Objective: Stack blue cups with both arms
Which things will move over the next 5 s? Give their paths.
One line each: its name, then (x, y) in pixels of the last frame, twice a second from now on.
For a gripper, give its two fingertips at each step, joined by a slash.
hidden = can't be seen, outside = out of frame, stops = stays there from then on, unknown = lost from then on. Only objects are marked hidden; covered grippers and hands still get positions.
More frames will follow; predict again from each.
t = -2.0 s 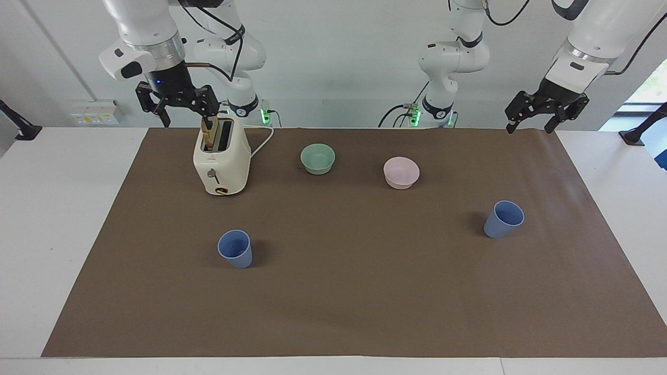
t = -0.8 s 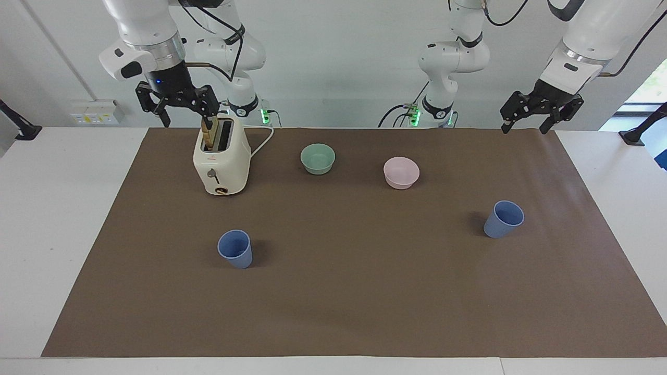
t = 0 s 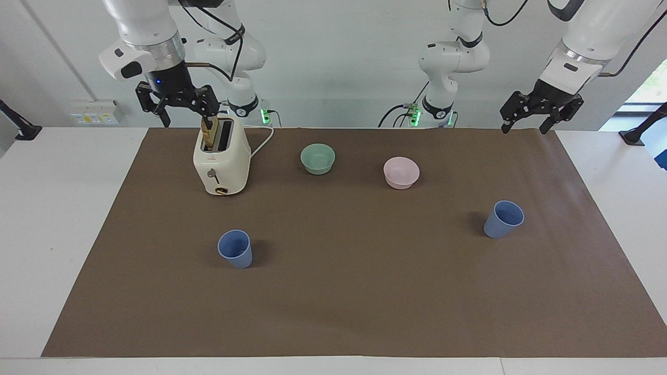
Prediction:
blue cup: (503, 219) (503, 219) (503, 219) (503, 219) (503, 219) (503, 219) (503, 219) (504, 219) (507, 222) (495, 215) (430, 214)
right gripper: (504, 133)/(543, 133) (504, 133)/(543, 133) (504, 139)/(542, 140) (508, 156)/(543, 154) (517, 181)/(549, 176) (515, 207)/(544, 201) (514, 217)/(533, 211) (510, 219)/(520, 219) (514, 218)/(519, 219) (503, 211)/(507, 213) (437, 208)/(441, 210)

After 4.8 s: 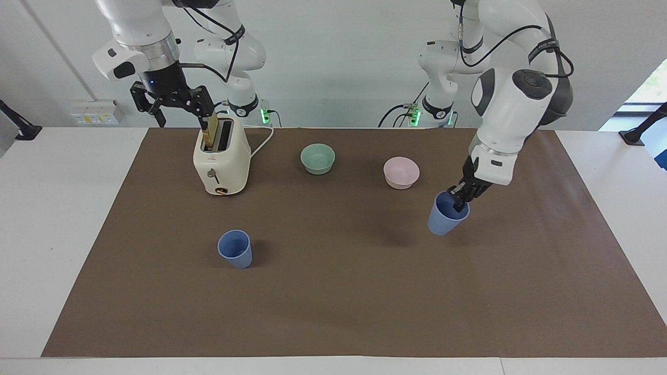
blue cup: (448, 214) (395, 215) (361, 215) stops
left gripper: (163, 126)/(205, 130) (163, 126)/(205, 130) (163, 126)/(205, 130) (163, 126)/(205, 130) (163, 126)/(205, 130) (162, 126)/(205, 131) (162, 133)/(205, 137) (163, 156)/(207, 159) (170, 196)/(211, 198) (184, 226)/(223, 226) (202, 240)/(233, 240)
right gripper: (455, 207)/(460, 209) (401, 209)/(406, 211) (366, 209)/(371, 211) (362, 207)/(368, 209) (361, 207)/(372, 209) (384, 201)/(409, 200) (449, 183)/(482, 178) (491, 166)/(525, 164) (509, 154)/(545, 153) (510, 147)/(548, 147) (507, 142)/(544, 143)

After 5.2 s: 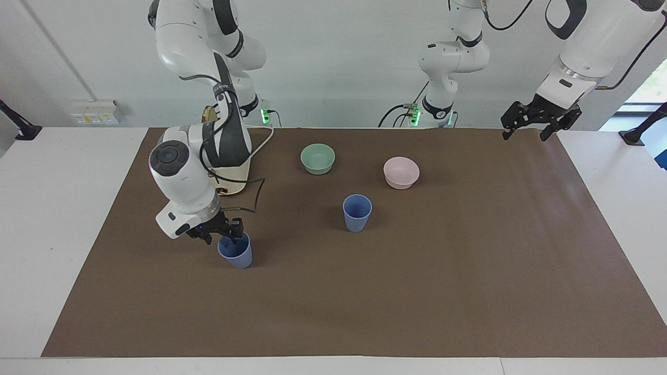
blue cup: (236, 249) (238, 248) (245, 239) (295, 209) (334, 191) (359, 185) (362, 193) (360, 200) (354, 206) stops
left gripper: (208, 244)/(236, 244) (222, 244)/(226, 244) (228, 232)/(232, 232) (279, 201)/(283, 199) (317, 182)/(321, 181) (343, 177)/(347, 176) (346, 186)/(350, 185) (345, 193)/(350, 192) (339, 199)/(344, 198) (333, 197)/(354, 198) (276, 183)/(312, 187)

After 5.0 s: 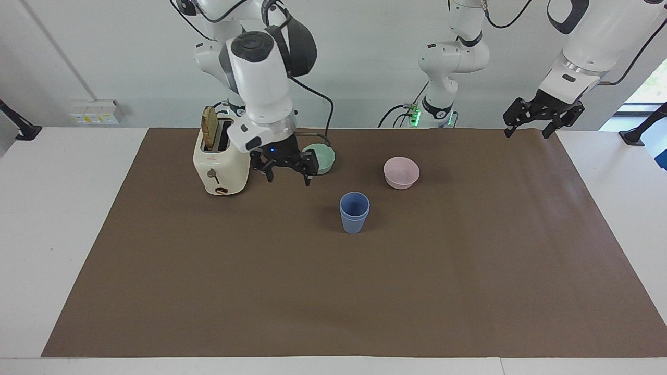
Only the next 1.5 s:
left gripper: (270, 181)/(307, 185) (207, 148)/(247, 153) (174, 125)/(216, 128) (165, 124)/(207, 125)

